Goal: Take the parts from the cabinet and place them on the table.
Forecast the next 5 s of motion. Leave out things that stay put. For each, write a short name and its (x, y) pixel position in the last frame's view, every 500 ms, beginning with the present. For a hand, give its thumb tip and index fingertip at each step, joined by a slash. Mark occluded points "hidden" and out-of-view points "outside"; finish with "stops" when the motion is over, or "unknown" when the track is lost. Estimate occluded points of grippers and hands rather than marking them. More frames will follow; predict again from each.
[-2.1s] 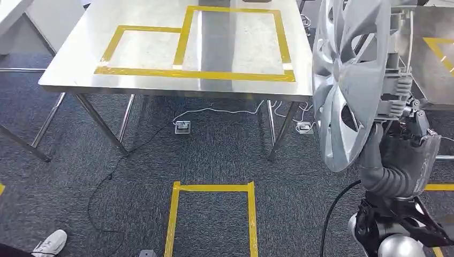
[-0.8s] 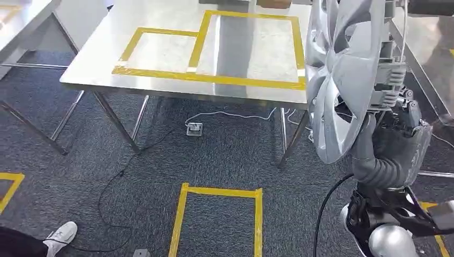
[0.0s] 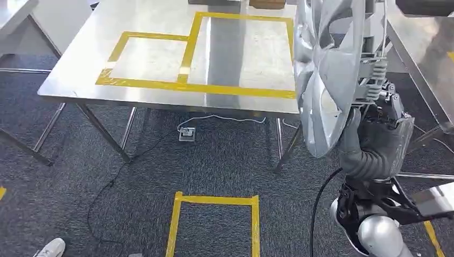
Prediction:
silver wheel hubcap: (336, 51) (344, 51) (340, 52) (348, 52) (349, 54) (346, 56) (341, 56) (337, 57) (273, 82) (214, 106) (228, 99)
right robot hand: (355, 110)/(367, 89) (359, 108)/(371, 88) (359, 110)/(370, 90) (366, 111)/(377, 90) (368, 112)/(379, 91) (364, 112)/(375, 91) (354, 112)/(362, 89) (344, 112)/(350, 87) (278, 110)/(279, 91) (217, 107)/(213, 95) (226, 104)/(222, 94)

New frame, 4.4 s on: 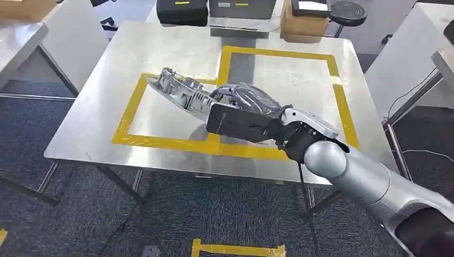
silver wheel hubcap: (211, 108) (225, 101) (239, 94) (261, 96) (287, 105) (299, 109) stops
right robot hand: (215, 108)/(211, 95) (224, 104)/(220, 94) (234, 101)/(230, 93) (253, 94)/(249, 87) (278, 86)/(275, 77) (293, 78)/(293, 62) (300, 71)/(307, 42) (307, 64)/(321, 23) (358, 129)/(353, 74) (392, 181)/(371, 119) (386, 183)/(362, 124)

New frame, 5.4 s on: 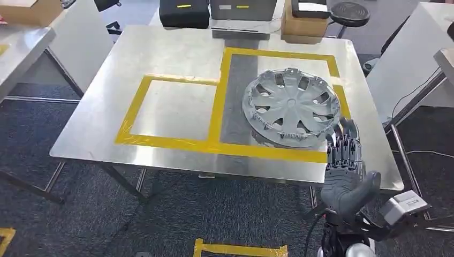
silver wheel hubcap: (292, 108) (308, 104) (299, 94) (309, 89) (301, 80) (296, 74) (296, 69) (290, 64) (291, 59) (290, 54) (282, 46)
right robot hand: (376, 175)/(353, 121) (377, 169)/(354, 120) (368, 164)/(344, 123) (353, 170)/(344, 156) (334, 182)/(347, 179) (321, 205)/(342, 208) (312, 231)/(332, 241) (299, 249)/(316, 256) outside outside outside
human hand on the left: outside outside outside outside outside outside (14, 239)/(13, 227) (13, 229)/(13, 218) (23, 212)/(24, 203) (29, 199)/(29, 190) (28, 192)/(27, 182)

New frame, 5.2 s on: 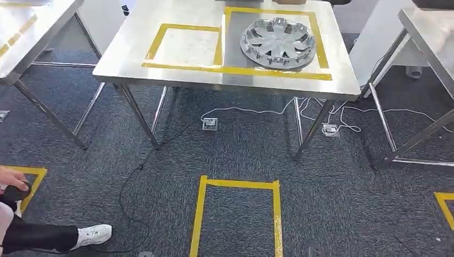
silver wheel hubcap: (278, 43) (291, 42) (276, 35) (276, 31) (276, 28) (274, 25) (238, 18) (193, 14) (143, 23) (89, 30) (28, 53)
human hand on the left: (27, 189)/(26, 180) (43, 168)/(42, 159) (36, 168)/(33, 158) (43, 157)/(41, 149) (51, 146)/(49, 138) (55, 138)/(51, 131) (22, 156)/(16, 149) outside outside outside outside

